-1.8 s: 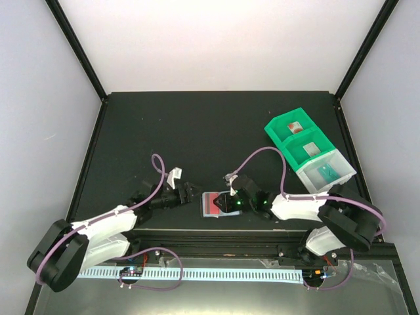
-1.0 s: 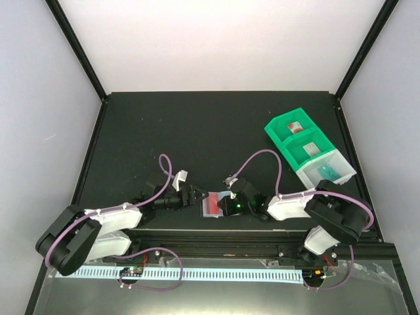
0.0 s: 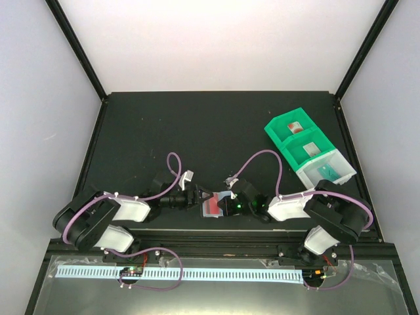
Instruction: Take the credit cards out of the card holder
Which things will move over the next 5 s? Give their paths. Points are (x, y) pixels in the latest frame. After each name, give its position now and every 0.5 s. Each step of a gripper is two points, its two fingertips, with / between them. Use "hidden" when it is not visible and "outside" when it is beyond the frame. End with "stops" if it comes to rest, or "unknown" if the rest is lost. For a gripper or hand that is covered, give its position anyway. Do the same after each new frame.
red and white credit card: (213, 203) (214, 203) (217, 203) hidden (227, 203) (227, 203) (226, 203) (223, 203) (223, 203) (223, 203) (219, 204)
robot's left gripper: (204, 200)/(213, 195) (205, 201)/(214, 195) (212, 198)/(221, 194) (222, 199)/(230, 195) (221, 199)/(230, 195) (214, 200)/(222, 197) (209, 201)/(217, 199) (212, 201)/(218, 199) (215, 200)/(219, 198) (218, 199)/(219, 199) (215, 200)/(215, 200)
robot's right gripper: (218, 204)/(218, 204) (217, 205)/(219, 204) (221, 203)/(226, 202) (232, 198)/(237, 198) (234, 199)/(240, 198) (231, 200)/(236, 199) (229, 201)/(232, 200) (228, 201)/(230, 200) (229, 201)/(231, 201) stops

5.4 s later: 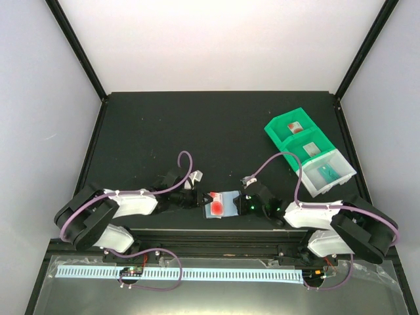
red and white credit card: (216, 204) (209, 200) (204, 197) (201, 195) (199, 192) (199, 188) (200, 189) (203, 207) (205, 211) (204, 197) (199, 185)
robot's left gripper: (211, 200)/(212, 200) (204, 196)/(205, 196) (197, 196)/(197, 196) (193, 194)/(193, 194) (193, 190)/(193, 190) (192, 186)/(192, 186) (193, 186)/(193, 186) (195, 195)/(197, 197) (198, 203)/(198, 203) (193, 188)/(193, 189) (188, 179)/(188, 179)
robot's right gripper: (234, 200)/(236, 200) (236, 201)/(239, 201) (223, 202)/(226, 201) (225, 204)/(228, 204) (220, 198)/(226, 197) (205, 195)/(211, 194) (206, 195)/(206, 195) (211, 212)/(211, 212) (214, 219)/(215, 216) (212, 205)/(215, 201) (209, 192)/(210, 192)

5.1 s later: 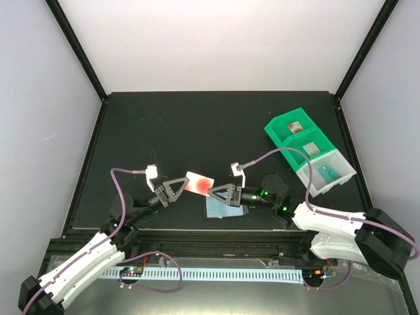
red and white credit card: (199, 184) (199, 182) (204, 179) (229, 150) (265, 134) (286, 126) (296, 123) (296, 120) (302, 122) (299, 126) (298, 126)
robot's left gripper: (188, 178)/(188, 178) (188, 177)/(188, 177) (182, 181)/(188, 180) (179, 186)/(192, 187) (179, 189)/(195, 192) (178, 188)/(194, 193) (182, 189)/(198, 193) (183, 185)/(200, 191) (177, 180)/(197, 186) (175, 180)/(195, 184) (174, 180)/(195, 184)
robot's right gripper: (208, 191)/(210, 191) (207, 188)/(207, 188) (212, 185)/(212, 185) (236, 156)/(236, 156) (269, 140)/(269, 140) (289, 125)/(289, 125) (299, 127)/(299, 127) (301, 123)/(301, 123) (306, 124)/(306, 124) (304, 126)/(304, 127) (302, 121)/(303, 125)

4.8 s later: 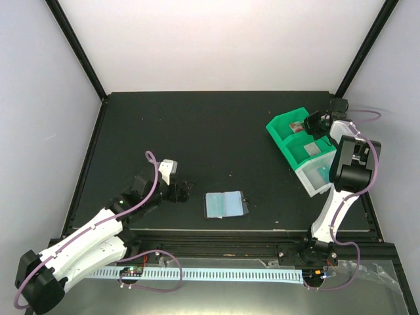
card holder with pale blue sleeves: (225, 205) (225, 205) (225, 205) (225, 205) (225, 205) (219, 205) (212, 206) stops
robot's left gripper: (174, 179)/(195, 184) (174, 180)/(194, 184) (177, 185)/(197, 189) (189, 195)/(205, 197) (197, 201)/(210, 200) (199, 201)/(211, 199) (193, 200)/(205, 198) (192, 203)/(203, 200) (192, 206)/(202, 203) (194, 206)/(202, 203) (194, 202)/(202, 200)
robot's right gripper: (303, 124)/(303, 126) (302, 120)/(304, 126) (302, 117)/(306, 124) (270, 140)/(276, 145) (242, 182)/(251, 184) (235, 204)/(242, 204) (228, 201)/(233, 201) (221, 197)/(233, 195) (221, 197)/(231, 195) (226, 198)/(229, 197) (226, 198)/(228, 198)

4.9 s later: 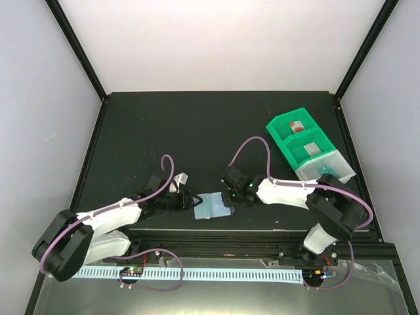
robot's left gripper: (194, 203)/(202, 201) (194, 203)/(202, 200) (193, 206)/(201, 203) (193, 207)/(201, 204) (192, 207)/(201, 204) (192, 204)/(202, 200) (195, 204)/(204, 200) (197, 202)/(206, 198) (202, 203)/(210, 199) (211, 202)/(219, 198) (216, 196)/(225, 193)
robot's right gripper: (226, 198)/(228, 197) (224, 196)/(230, 195) (210, 202)/(213, 201) (208, 206)/(211, 206) (210, 205)/(210, 205) (209, 205)/(209, 205) (209, 205)/(209, 205) (209, 205)/(209, 205) (210, 205)/(214, 205) (223, 198)/(229, 198) (231, 194)/(238, 193)

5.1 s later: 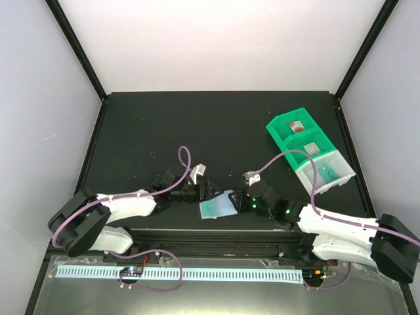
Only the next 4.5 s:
robot's left gripper: (214, 194)/(222, 191) (197, 199)/(206, 195) (192, 203)/(202, 198) (196, 202)/(205, 198) (199, 203)/(208, 197) (199, 203)/(208, 198) (199, 204)/(208, 198) (199, 204)/(208, 199) (201, 203)/(210, 198) (207, 200)/(216, 196)
robot's right gripper: (229, 196)/(236, 195) (215, 201)/(220, 200) (210, 205)/(214, 204) (215, 205)/(215, 205) (215, 205)/(215, 205) (215, 205)/(215, 205) (215, 205)/(215, 205) (215, 205)/(215, 205) (215, 205)/(216, 205) (216, 205)/(219, 204)

